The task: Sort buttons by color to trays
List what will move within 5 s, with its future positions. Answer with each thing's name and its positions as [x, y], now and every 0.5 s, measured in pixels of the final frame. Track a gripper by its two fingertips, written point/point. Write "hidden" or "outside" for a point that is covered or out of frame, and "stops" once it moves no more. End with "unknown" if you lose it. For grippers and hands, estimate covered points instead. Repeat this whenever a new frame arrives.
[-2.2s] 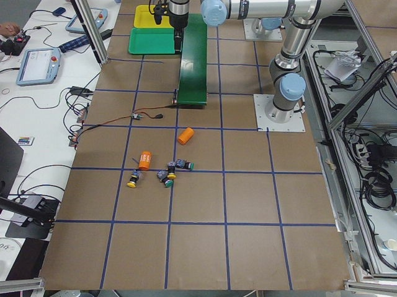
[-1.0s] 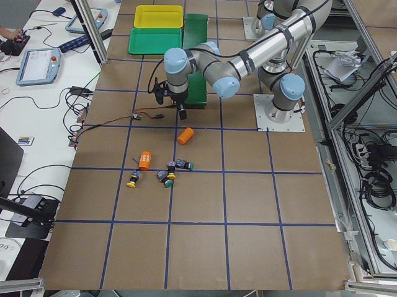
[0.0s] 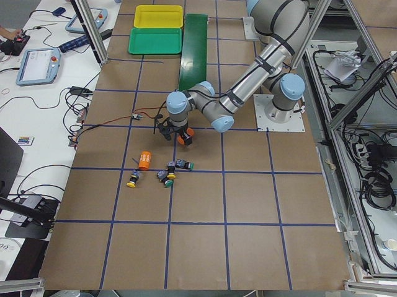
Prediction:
plain orange cylinder: [185, 135] [185, 135] [186, 123] [188, 106] [190, 88] [191, 81] [191, 79] [191, 77] [191, 75] [191, 73] [192, 71]
robot's left gripper: [187, 143]/[177, 131] [187, 142]/[180, 133] [185, 128]/[180, 121] [187, 93]/[180, 88] [193, 84]/[185, 82] [194, 84]/[185, 81] [189, 91]/[175, 83] [184, 135]/[177, 120] [170, 156]/[175, 139] [154, 162]/[169, 151] [143, 160]/[160, 155]

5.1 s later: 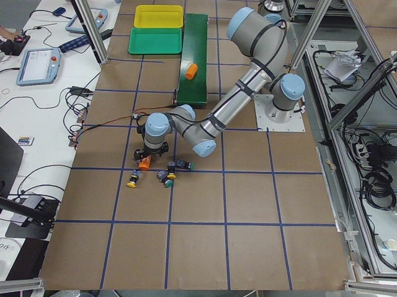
plain orange cylinder: [192, 71] [193, 69] [193, 67] [193, 65] hidden hidden hidden hidden hidden hidden [194, 51]
orange cylinder with white print: [145, 161] [145, 161] [146, 159] [148, 157] [163, 123] [178, 95] [193, 78] [193, 79] [194, 80] hidden hidden
robot's left gripper: [142, 160]/[159, 155] [136, 162]/[154, 157] [137, 162]/[151, 158] [143, 155]/[152, 151] [155, 119]/[164, 115] [174, 90]/[184, 89] [187, 77]/[196, 76] [189, 80]/[198, 79] [179, 79]/[195, 77] [171, 98]/[185, 90] [178, 125]/[186, 111]

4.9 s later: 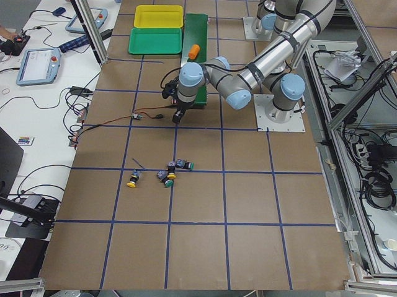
plain orange cylinder: [194, 51] [194, 50] [194, 48] [194, 46] [195, 44] [195, 43] [195, 42] [195, 40] hidden hidden hidden
orange cylinder with white print: hidden hidden [194, 72] [193, 70] [193, 69] [193, 67] [193, 65] [194, 63] hidden hidden hidden
green push button: [184, 165] [184, 165] [184, 164] [183, 157] [181, 150] [180, 135] [182, 107] [183, 78] [189, 74] stops
robot's left gripper: [177, 122]/[186, 108] [181, 144]/[184, 128] [181, 163]/[182, 147] [183, 170]/[183, 154] [182, 166]/[183, 157] [176, 135]/[178, 129] [173, 100]/[178, 95] [177, 79]/[184, 76] [184, 75]/[190, 73] [188, 77]/[196, 74] [180, 77]/[193, 72]
robot's right gripper: outside outside outside outside outside outside outside outside [197, 6]/outside [198, 13]/[193, 5] [198, 18]/[192, 11]

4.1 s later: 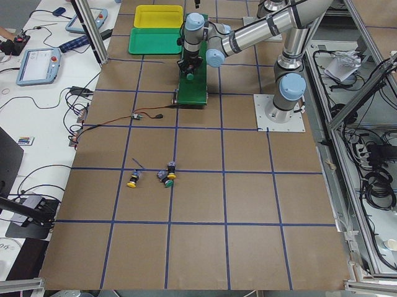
plain orange cylinder: hidden hidden hidden [195, 33] [196, 32] [196, 30] [196, 28] [196, 27] [196, 25] stops
orange cylinder with white print: hidden hidden hidden hidden hidden [194, 51] [194, 50] [194, 48] [194, 47] [195, 45] [195, 43]
green push button: [190, 74] [191, 73] [192, 73] [193, 73] [193, 71] [193, 69] [193, 67] [193, 65] [193, 63] [193, 61] [194, 60]
robot's left gripper: [185, 75]/[192, 73] [187, 76]/[196, 73] [178, 79]/[191, 74] [169, 102]/[184, 97] [177, 127]/[193, 121] [186, 148]/[201, 140] [187, 156]/[203, 148] [185, 156]/[201, 148] [179, 150]/[195, 143] stops
robot's right gripper: [197, 9]/outside [199, 14]/[193, 6] [198, 19]/[191, 12] [199, 23]/[188, 18] stops

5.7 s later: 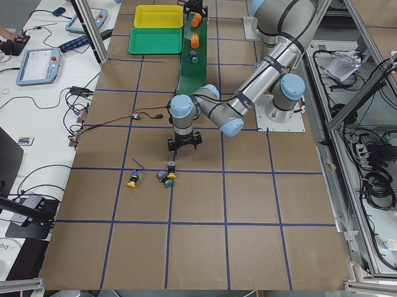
plain orange cylinder: [197, 20] [196, 19] [196, 18] [196, 17] [196, 15] [195, 14] hidden hidden hidden hidden [203, 9]
orange cylinder with white print: [195, 41] [195, 39] [195, 37] [195, 36] [195, 34] [195, 33] [195, 31] hidden hidden hidden [195, 25]
green push button: [194, 57] [194, 55] [194, 54] [194, 51] [194, 50] [195, 48] hidden hidden hidden hidden [194, 39]
yellow push button: [171, 170] [171, 170] [171, 170] [171, 170] [172, 158] [174, 140] [185, 101] [189, 90] [190, 85] [190, 83] [190, 81]
robot's left gripper: [177, 153]/[195, 148] [169, 163]/[187, 160] [163, 163]/[181, 161] [163, 165]/[180, 163] [168, 164]/[175, 163] [170, 135]/[178, 134] [181, 98]/[188, 97] [186, 86]/[193, 85] [182, 79]/[193, 77] [169, 96]/[185, 90] [164, 129]/[177, 119]

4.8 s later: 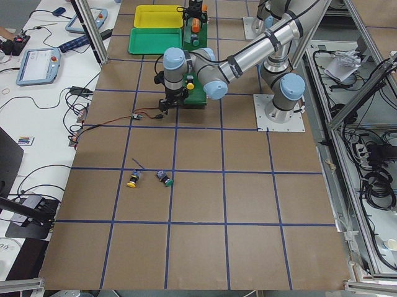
orange cylinder with white print: [195, 25] hidden hidden hidden hidden [196, 17] [196, 16] hidden hidden hidden hidden
green push button: [195, 40] [193, 38] [191, 36] [190, 34] [178, 31] [170, 32] [170, 38] hidden hidden hidden [170, 38]
yellow push button: [190, 82] [190, 80] [190, 78] [190, 76] [190, 74] [191, 72] [191, 70] hidden hidden hidden hidden
green push button: [165, 178] [165, 178] [165, 178] [165, 178] [165, 179] [165, 177] [168, 158] [175, 104] [181, 92] [187, 86] [191, 82]
robot's left gripper: [167, 114]/[181, 105] [159, 150]/[171, 137] [150, 167]/[161, 152] [154, 177]/[163, 161] [158, 184]/[165, 168] [162, 181]/[166, 173] [161, 164]/[166, 156] [170, 104]/[177, 98] [187, 83]/[194, 81] [187, 80]/[197, 78] [175, 98]/[188, 90]
robot's right gripper: [201, 29]/[188, 26] [201, 34]/[188, 33] [200, 37]/[188, 36] [193, 36]/[187, 36] [182, 31]/[176, 30] [175, 32]/[167, 30] [181, 29]/[168, 26] [195, 31]/[182, 29] [202, 33]/[189, 33] [205, 30]/[192, 30] [205, 29]/[192, 29]

